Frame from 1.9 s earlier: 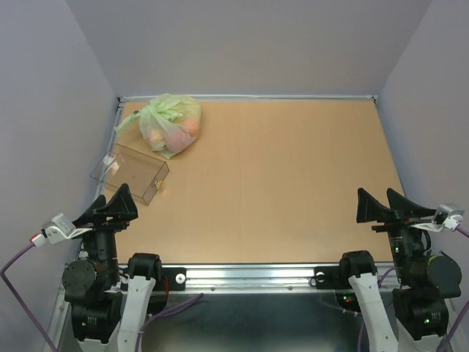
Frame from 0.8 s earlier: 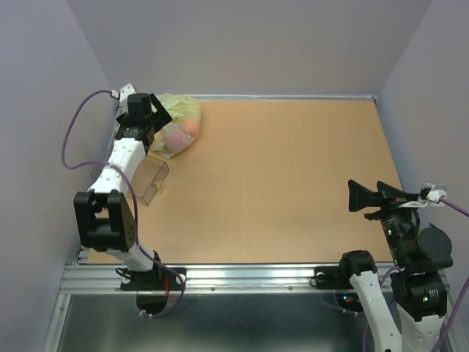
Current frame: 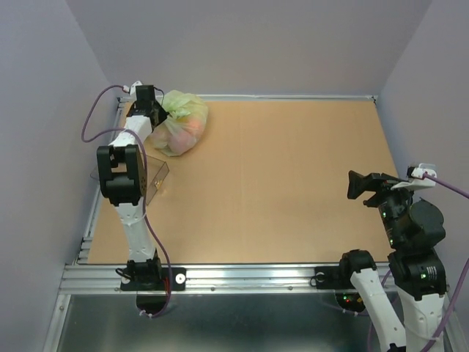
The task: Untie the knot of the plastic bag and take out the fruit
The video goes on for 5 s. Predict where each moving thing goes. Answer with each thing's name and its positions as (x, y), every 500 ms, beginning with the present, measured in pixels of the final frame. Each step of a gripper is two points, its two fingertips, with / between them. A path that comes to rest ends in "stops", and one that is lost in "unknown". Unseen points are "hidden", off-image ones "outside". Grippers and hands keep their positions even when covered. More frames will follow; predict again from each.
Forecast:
light green plastic bag: (179, 123) (225, 141) (279, 196) (278, 198) (272, 193) (263, 177) (251, 164) (247, 170) (251, 173) (255, 175) (254, 165)
round orange: (194, 126) hidden (279, 221) (278, 219) (274, 214) (256, 196) (236, 180) (232, 184) (232, 184) (232, 185) (227, 169)
red fruit: (181, 142) (224, 155) (251, 210) (252, 212) (249, 208) (233, 189) (217, 173) (213, 178) hidden hidden hidden
robot's left gripper: (164, 118)/(164, 118) (238, 122)/(238, 122) (255, 191)/(255, 191) (253, 185)/(253, 185) (258, 182)/(258, 182) (212, 152)/(212, 152) (211, 149)/(218, 147) (216, 146)/(233, 151) (229, 146)/(244, 158) (238, 142)/(250, 155) (224, 118)/(224, 118)
robot's right gripper: (349, 169)/(377, 171) (336, 164)/(363, 163) (316, 163)/(339, 163) (288, 180)/(305, 175) (269, 182)/(278, 178) (299, 156)/(299, 156) (283, 175)/(297, 173) (269, 156)/(287, 147) (271, 162)/(274, 160) (274, 165)/(274, 165) (292, 166)/(292, 166)

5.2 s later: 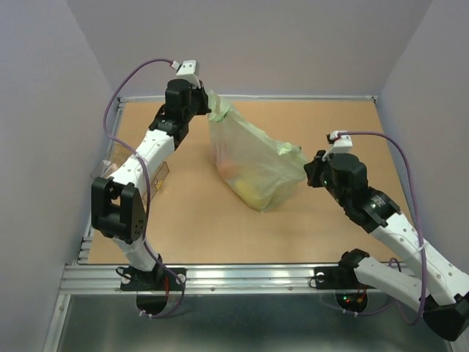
light green plastic bag: (253, 157) (255, 161) (255, 162) (259, 163) (258, 163) (256, 167) (253, 173) (252, 174) (252, 175) (252, 175) (250, 171)
round orange: (227, 169) (231, 169) (232, 169) (234, 169) (234, 169) hidden hidden hidden hidden (237, 169) (235, 168)
robot's left gripper: (211, 99)/(211, 99) (230, 117)/(230, 117) (199, 115)/(220, 112) (234, 147)/(255, 144) (245, 152)/(257, 149) (223, 181)/(223, 181) (212, 184)/(228, 181) (225, 155)/(245, 160) (232, 153)/(246, 159) (240, 148)/(240, 148) (234, 149)/(234, 149)
robot's right gripper: (305, 165)/(305, 165) (285, 182)/(290, 180) (277, 147)/(300, 140) (264, 136)/(288, 134) (262, 151)/(279, 151) (305, 150)/(305, 150) (291, 147)/(308, 150) (274, 160)/(295, 166) (270, 167)/(291, 174) (270, 162)/(290, 170) (269, 155)/(288, 163)

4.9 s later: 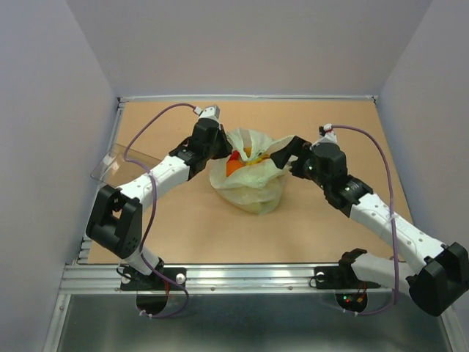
light green plastic bag: (251, 171) (248, 173) (247, 172) (250, 175) (253, 176) (255, 175) (256, 174) (256, 174) (256, 180) (255, 180) (256, 186)
yellow banana bunch: (254, 172) (254, 172) (254, 177) (256, 180) (257, 180) (258, 177) (258, 177) (258, 178) (257, 179) (258, 180) (261, 189)
orange-red tomato with green stem: (266, 163) (267, 164) hidden (269, 180) (271, 178) (271, 175) (271, 175) (271, 175) (270, 175) (270, 176) (272, 183)
round orange: (235, 168) (235, 168) hidden hidden hidden hidden hidden hidden (245, 173) (241, 175) (242, 179)
robot's left gripper: (232, 148)/(232, 148) (234, 149)/(234, 149) (217, 138)/(217, 138) (203, 135)/(223, 128) (193, 150)/(215, 148) (229, 158)/(249, 169) (253, 169)/(265, 176) (238, 204)/(242, 205) (231, 210)/(245, 214) (233, 201)/(250, 206) (228, 208)/(245, 211)
robot's right gripper: (271, 154)/(290, 162) (266, 169)/(278, 174) (281, 206)/(281, 206) (266, 175)/(287, 174) (250, 164)/(270, 153) (253, 152)/(253, 152) (252, 148)/(252, 148) (277, 127)/(277, 127) (264, 142)/(285, 141) (273, 179)/(295, 181) (281, 210)/(300, 214)

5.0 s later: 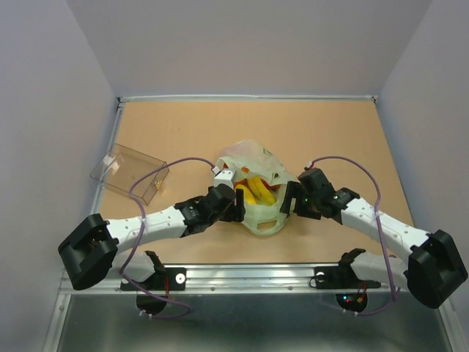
yellow mango: (245, 196) (245, 196) hidden hidden (249, 197) (249, 197) (250, 198) (248, 196) (246, 190) (246, 183) (240, 197)
round orange: (242, 179) hidden hidden hidden hidden hidden hidden hidden hidden hidden (242, 167)
robot's left gripper: (228, 208)/(245, 211) (239, 184)/(256, 184) (241, 195)/(253, 195) (239, 206)/(256, 205) (237, 212)/(259, 213) (237, 205)/(260, 204) (237, 199)/(256, 196) (241, 195)/(257, 193) (235, 189)/(251, 187) (238, 179)/(252, 178) (236, 195)/(249, 199)
robot's right gripper: (281, 210)/(300, 214) (277, 196)/(296, 199) (277, 197)/(296, 200) (277, 202)/(297, 203) (275, 203)/(295, 204) (274, 205)/(294, 207) (271, 207)/(291, 208) (270, 210)/(289, 212) (272, 211)/(290, 213) (273, 211)/(292, 213) (271, 199)/(290, 200)

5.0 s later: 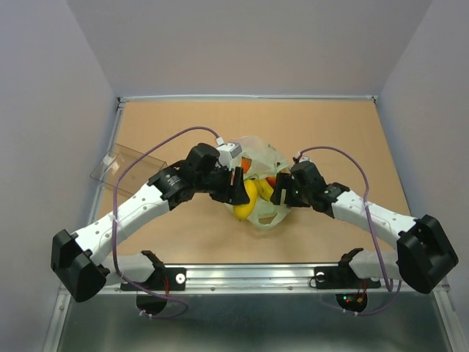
yellow mango: (245, 199) (183, 160) (148, 154) (142, 166) hidden (136, 172) (137, 172) (134, 174) stops
yellow banana bunch: (263, 185) (262, 184) (262, 184) (262, 184) (262, 184) (262, 184) (263, 184) (264, 180) (265, 180) (264, 176) (253, 170)
robot's left gripper: (237, 196)/(249, 200) (193, 130)/(208, 127) (124, 161)/(135, 151) (136, 169)/(146, 159) (132, 163)/(149, 148) (199, 169)/(221, 164) (222, 188)/(245, 187) (238, 187)/(260, 187) (245, 183)/(267, 180) (250, 184)/(266, 181) (242, 178)/(253, 177)
robot's right gripper: (271, 199)/(289, 200) (271, 198)/(290, 200) (271, 197)/(290, 198) (272, 197)/(291, 198) (274, 197)/(295, 198) (273, 169)/(297, 163) (259, 178)/(275, 163) (263, 154)/(263, 154) (265, 151)/(265, 151) (268, 157)/(268, 157) (274, 155)/(274, 155)

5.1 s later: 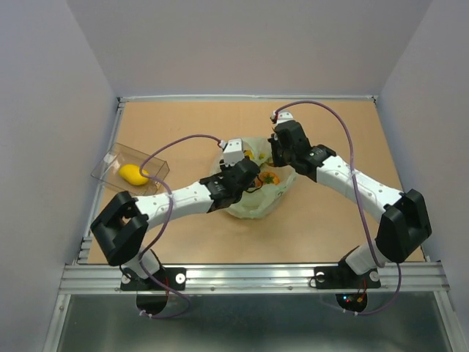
light green plastic bag: (256, 178) (254, 183) (255, 182) (253, 183) (253, 183) (253, 183) (253, 183) (254, 183) (254, 185) (252, 193) (255, 189)
yellow banana bunch: (250, 169) (245, 176) (240, 158) (211, 139) (138, 155) (123, 164) (126, 169) stops
orange-red tomato with green stem: (267, 180) (262, 186) (265, 188) (265, 190) (265, 191) (265, 191) (266, 191) (266, 191) (267, 191) hidden (265, 200)
robot's left gripper: (238, 176)/(249, 175) (225, 187)/(237, 187) (224, 165)/(236, 166) (205, 123)/(215, 118) (126, 171)/(132, 161) (119, 182)/(124, 172) (114, 181)/(127, 161) (202, 162)/(224, 159) (252, 195)/(267, 201) (251, 217)/(267, 226) (247, 188)/(270, 193)
robot's right gripper: (275, 155)/(275, 155) (282, 146)/(282, 146) (281, 155)/(281, 155) (284, 161)/(284, 161) (284, 162)/(284, 162) (285, 164)/(285, 164) stops

